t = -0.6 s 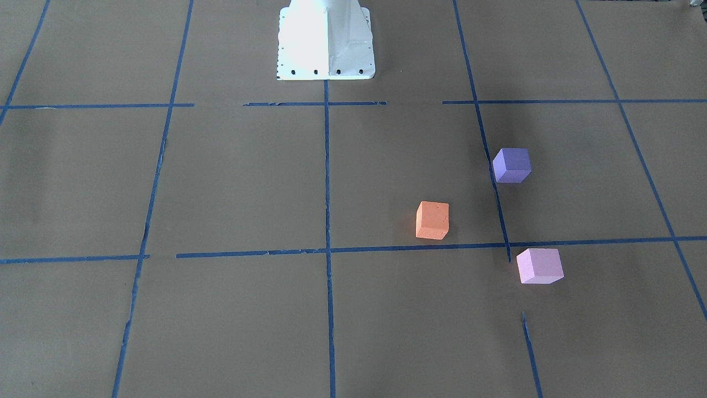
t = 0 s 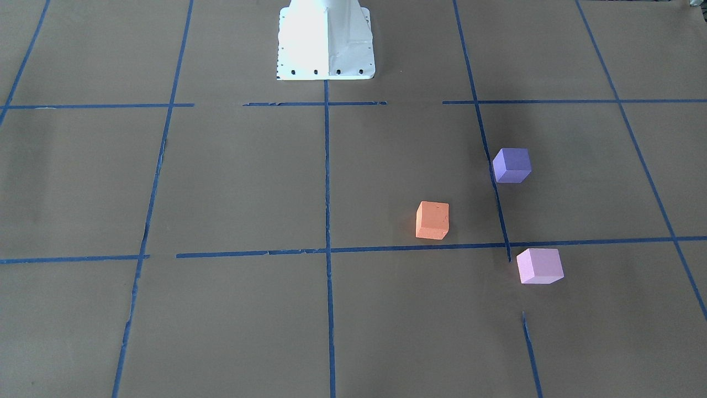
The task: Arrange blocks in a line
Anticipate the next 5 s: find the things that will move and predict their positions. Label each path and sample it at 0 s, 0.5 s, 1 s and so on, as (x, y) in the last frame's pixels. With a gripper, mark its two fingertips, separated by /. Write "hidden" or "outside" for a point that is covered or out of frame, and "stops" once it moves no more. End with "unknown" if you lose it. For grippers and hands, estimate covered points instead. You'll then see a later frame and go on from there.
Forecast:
orange block: (432, 220) (432, 220) (432, 220) (432, 220) (432, 220) (432, 220) (431, 220) (461, 217) (508, 213) (522, 211) (525, 210)
robot's left gripper: outside outside/(690, 161) (595, 201)/(551, 183) (464, 209)/(423, 197) (449, 219)/(408, 215) (456, 225)/(416, 224) (448, 221)/(410, 219) (456, 219)/(433, 218) (521, 214)/(499, 215) (534, 208)/(512, 209) (561, 209)/(522, 210)

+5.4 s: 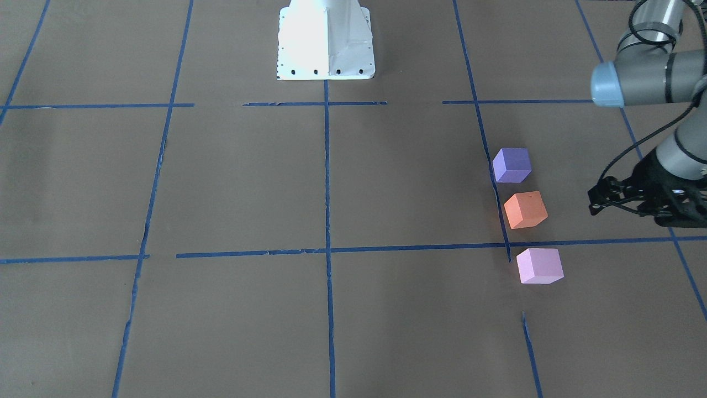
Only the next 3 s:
robot's left gripper: (638, 214)/(593, 213) outside outside outside stops

